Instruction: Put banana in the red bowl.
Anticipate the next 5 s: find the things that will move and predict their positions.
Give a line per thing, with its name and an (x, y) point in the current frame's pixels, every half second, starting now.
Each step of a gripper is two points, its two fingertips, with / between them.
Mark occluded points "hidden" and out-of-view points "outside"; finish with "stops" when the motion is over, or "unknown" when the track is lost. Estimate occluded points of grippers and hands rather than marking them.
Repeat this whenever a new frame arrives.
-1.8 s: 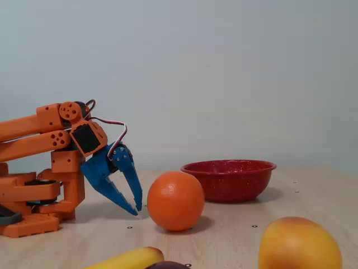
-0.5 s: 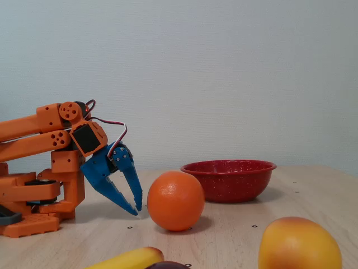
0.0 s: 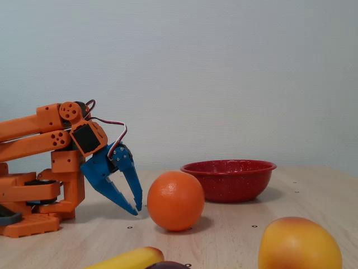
gripper: (133, 217)/(133, 217) (133, 217)/(133, 217) (133, 217)/(133, 217) (134, 216)/(134, 216) (132, 216)/(132, 216) (134, 190)/(134, 190) (137, 170)/(142, 167) (132, 161)/(136, 160) (120, 172)/(120, 172) (106, 193)/(106, 193) (65, 225)/(65, 225)

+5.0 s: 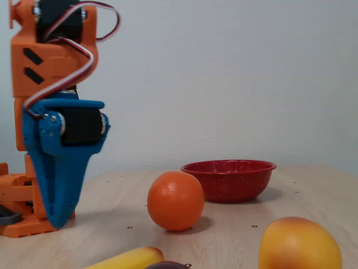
yellow banana: (128, 262) (128, 262) (128, 262) (128, 262) (128, 262) (124, 262) (107, 261) (107, 261) (106, 258) (85, 239) (73, 215)
gripper: (65, 225)/(65, 225) (29, 264)/outside outside outside outside outside outside outside outside outside (99, 218)/(132, 218)

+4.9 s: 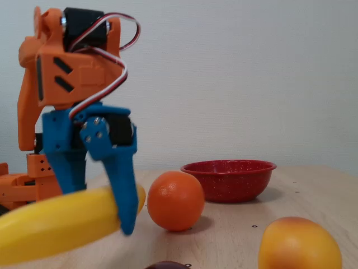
yellow banana: (67, 223) (96, 181) (125, 140) (173, 130) (189, 127) (214, 137) (220, 148) (222, 157) (217, 161) (220, 163) (221, 163)
gripper: (91, 233)/(123, 236) (123, 180)/(155, 175) (140, 159)/(169, 151) (173, 147)/(196, 137) (190, 140)/(205, 130) (212, 149)/(226, 139) (224, 159)/(235, 149) (218, 171)/(227, 164) (209, 178)/(223, 169) (218, 170)/(228, 162) (233, 150)/(239, 144)

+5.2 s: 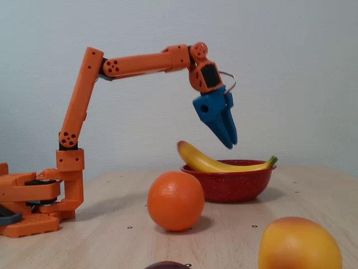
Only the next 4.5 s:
gripper: (230, 146)/(233, 143) (215, 116)/(215, 116) (197, 112)/(197, 112) (178, 132)/(178, 132) (154, 171)/(154, 171) (135, 213)/(135, 213) (135, 217)/(135, 217) stops

